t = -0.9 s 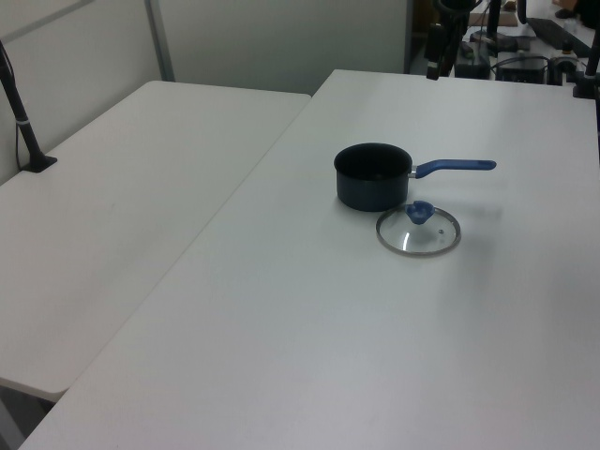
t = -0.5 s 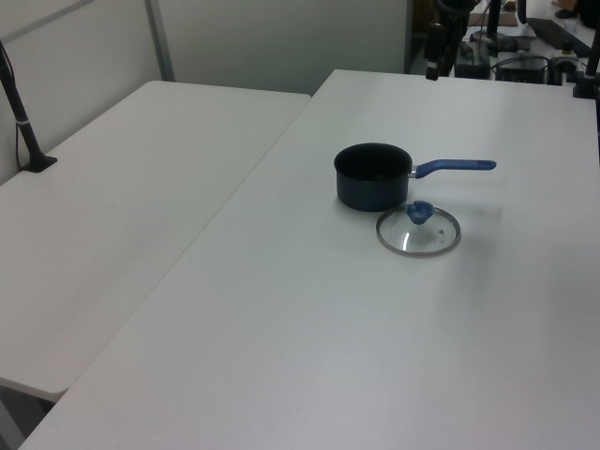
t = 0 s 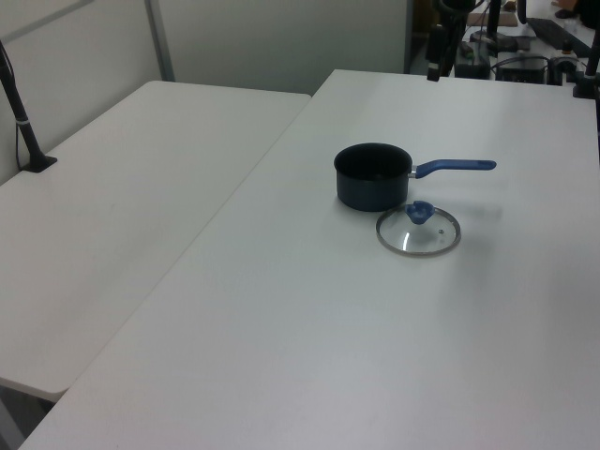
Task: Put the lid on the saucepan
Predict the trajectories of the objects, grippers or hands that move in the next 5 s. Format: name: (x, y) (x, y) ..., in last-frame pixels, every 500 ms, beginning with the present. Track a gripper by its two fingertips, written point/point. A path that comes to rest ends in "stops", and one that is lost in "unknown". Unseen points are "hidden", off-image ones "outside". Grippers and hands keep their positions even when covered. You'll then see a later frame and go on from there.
glass lid with blue knob: (418, 228) (418, 228) (418, 228) (418, 227) (413, 209) (392, 150) (374, 139) (371, 153) stops
gripper: (447, 64)/(433, 81) (438, 123)/(443, 144) (420, 194)/(428, 220) (416, 206)/(420, 228) (417, 205)/(420, 223) (390, 129)/(389, 146) (377, 114)/(373, 131) (373, 137)/(370, 155) (374, 134)/(370, 156) (377, 102)/(370, 129) (421, 67)/(403, 83)

